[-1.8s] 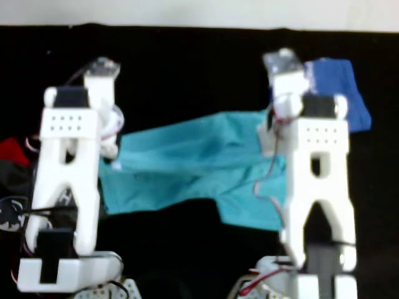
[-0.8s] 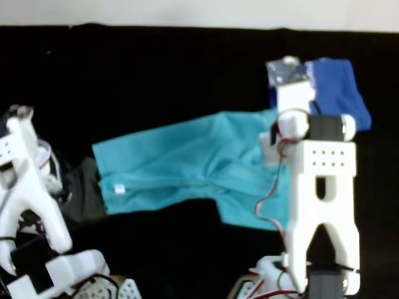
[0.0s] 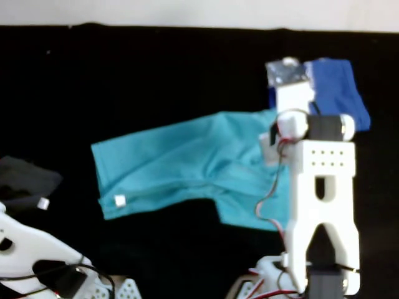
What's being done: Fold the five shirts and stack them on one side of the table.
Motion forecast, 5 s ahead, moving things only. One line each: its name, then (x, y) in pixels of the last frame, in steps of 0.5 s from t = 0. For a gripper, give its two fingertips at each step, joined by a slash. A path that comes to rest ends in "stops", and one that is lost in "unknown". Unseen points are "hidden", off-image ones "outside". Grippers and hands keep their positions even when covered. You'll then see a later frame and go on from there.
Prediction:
left gripper: outside outside outside outside (105, 159)/(94, 160) (93, 149)/(83, 152) (93, 163)/(85, 165) (98, 180)/(90, 183) (104, 197)/(96, 200) stops
right gripper: (274, 158)/(286, 155) (269, 160)/(281, 158) (264, 169)/(276, 166) (260, 178)/(272, 175) (262, 188)/(274, 185) (273, 194)/(285, 191) (262, 186)/(274, 183) (250, 182)/(262, 178) (239, 177)/(251, 173) (239, 172)/(250, 169) (236, 165)/(248, 161)

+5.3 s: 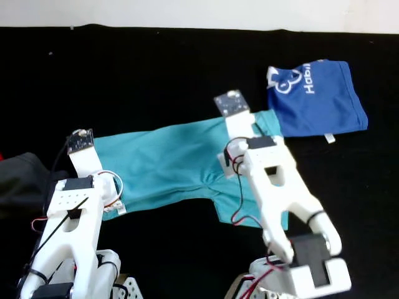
right gripper: (235, 167)/(247, 163) (237, 175)/(249, 171) (238, 184)/(250, 180) (238, 165)/(250, 162) (235, 188)/(246, 184) (227, 204)/(238, 198) (256, 202)/(267, 196) (258, 205)/(270, 199) (261, 209)/(272, 202) (236, 223)/(252, 213) (231, 229)/(251, 217)

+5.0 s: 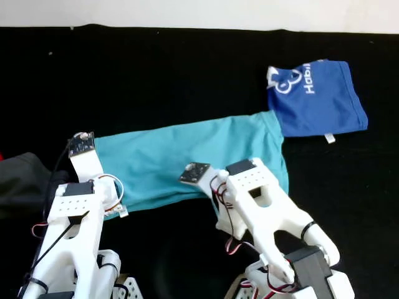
teal shirt: (199, 167) (199, 167) (199, 167) (198, 166) (188, 161) stops
left gripper: (105, 200)/(97, 203) (105, 200)/(97, 203) (105, 200)/(97, 203) (105, 200)/(97, 203) (105, 200)/(97, 203) (105, 200)/(97, 203) (105, 193)/(93, 198) (107, 177)/(82, 187) (108, 179)/(83, 185) (113, 185)/(95, 186) (117, 183)/(108, 182)
right gripper: (231, 229)/(251, 217) (232, 228)/(251, 215) (238, 222)/(248, 214) (244, 208)/(251, 203) (247, 162)/(254, 158) (258, 132)/(266, 128) (269, 129)/(279, 125) (276, 160)/(289, 155) (278, 186)/(291, 181) (278, 191)/(292, 186) (283, 195)/(297, 192)

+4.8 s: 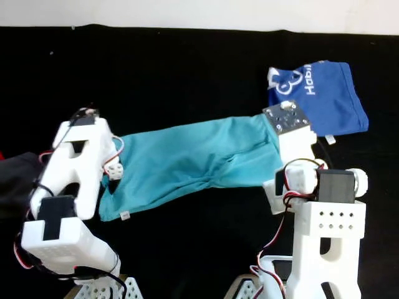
teal shirt: (189, 160) (187, 161) (186, 161) (194, 159) (204, 157) (208, 156) stops
left gripper: (112, 190)/(103, 189) (124, 172)/(116, 172) (137, 155)/(129, 155) (188, 145)/(181, 144) (239, 150)/(232, 148) (248, 147)/(235, 141) (237, 137)/(223, 133) (223, 126)/(211, 125) (209, 116)/(198, 116) (215, 146)/(203, 145) (222, 136)/(210, 135)
right gripper: (278, 191)/(292, 186) (291, 203)/(304, 200) (305, 215)/(316, 215) (311, 233)/(322, 237) (312, 238)/(323, 242) stops

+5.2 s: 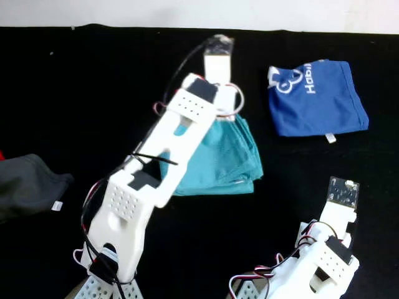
left gripper: (224, 119)/(213, 119) (244, 129)/(233, 128) (249, 146)/(237, 144) (249, 164)/(238, 161) (261, 189)/(251, 184) (250, 169)/(239, 166) (247, 163)/(236, 160) (256, 169)/(245, 164) (213, 151)/(201, 149) (184, 182)/(173, 180) (149, 182)/(139, 181)

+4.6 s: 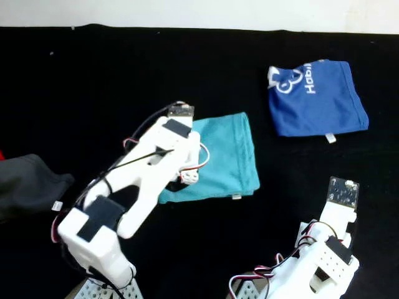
teal shirt: (206, 159) (206, 159) (206, 159) (206, 159) (206, 159) (215, 151) (258, 121) (302, 90) (317, 82) (314, 89) (315, 93)
left gripper: (178, 189)/(167, 186) (142, 180)/(131, 180) (116, 186)/(107, 188) (101, 199)/(93, 202) stops
right gripper: (312, 238)/(323, 242) (310, 235)/(321, 239) (287, 209)/(302, 211) (252, 170)/(273, 170) (226, 149)/(247, 149) (238, 145)/(246, 145) (275, 111)/(283, 112) (312, 78)/(320, 79) (326, 67)/(333, 68) (323, 72)/(330, 73) (325, 74)/(335, 75)

